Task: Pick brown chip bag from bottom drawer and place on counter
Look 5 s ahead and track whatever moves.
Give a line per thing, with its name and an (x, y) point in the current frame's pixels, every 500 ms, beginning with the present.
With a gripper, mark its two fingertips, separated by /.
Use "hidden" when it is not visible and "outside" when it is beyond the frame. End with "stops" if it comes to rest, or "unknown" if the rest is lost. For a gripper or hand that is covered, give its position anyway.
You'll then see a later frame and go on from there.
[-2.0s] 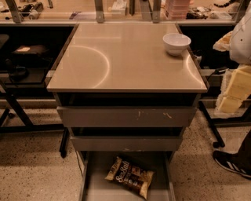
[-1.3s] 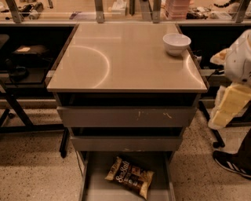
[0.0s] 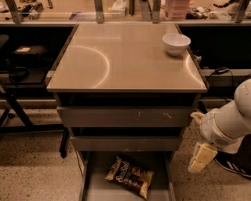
white gripper with yellow fingers: (191, 115)/(192, 170) (184, 130)/(182, 180) (176, 144)/(173, 190) (170, 150)/(167, 193) (164, 156)/(161, 196) (160, 163)/(156, 199) (152, 170)/(148, 199) (145, 173)/(143, 199) (142, 174)/(141, 199) (141, 172)/(138, 199) (140, 167)/(133, 199)

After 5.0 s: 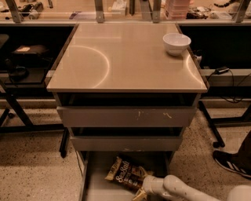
brown chip bag: (130, 176) (130, 176) (129, 175) (129, 175) (129, 175) (129, 175) (130, 177) (141, 177) (155, 174) (163, 165) (166, 158)
white gripper with yellow fingers: (140, 167)/(133, 199) (137, 168)/(130, 194) (133, 168)/(128, 189) (131, 169)/(127, 184) (131, 171)/(128, 181) (131, 173)/(129, 179) (131, 175)/(131, 179) (143, 175)/(143, 179) (159, 174)/(158, 178) (168, 165)/(167, 170) (171, 158)/(170, 163)

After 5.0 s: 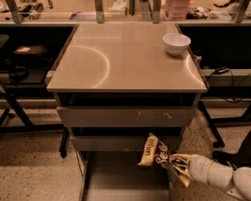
brown chip bag: (166, 158) (166, 154) (165, 151) (162, 143) (157, 127) (151, 111) (147, 101) (147, 85) (142, 66) (129, 57) (129, 57)
white gripper with yellow fingers: (171, 158)/(170, 163) (170, 153)/(170, 158) (170, 148)/(169, 153) (168, 139)/(167, 145) (162, 122)/(162, 128) (157, 104)/(157, 111) (153, 94)/(153, 100) (153, 76)/(154, 83) (148, 56)/(150, 62) (135, 46)/(138, 53) (133, 49)/(135, 55)

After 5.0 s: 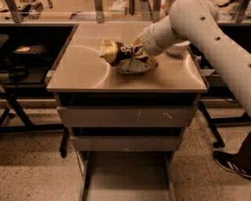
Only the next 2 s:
white gripper with yellow fingers: (133, 49)/(135, 55) (131, 51)/(134, 57) (133, 51)/(135, 57) (132, 50)/(135, 60) (130, 44)/(136, 66)

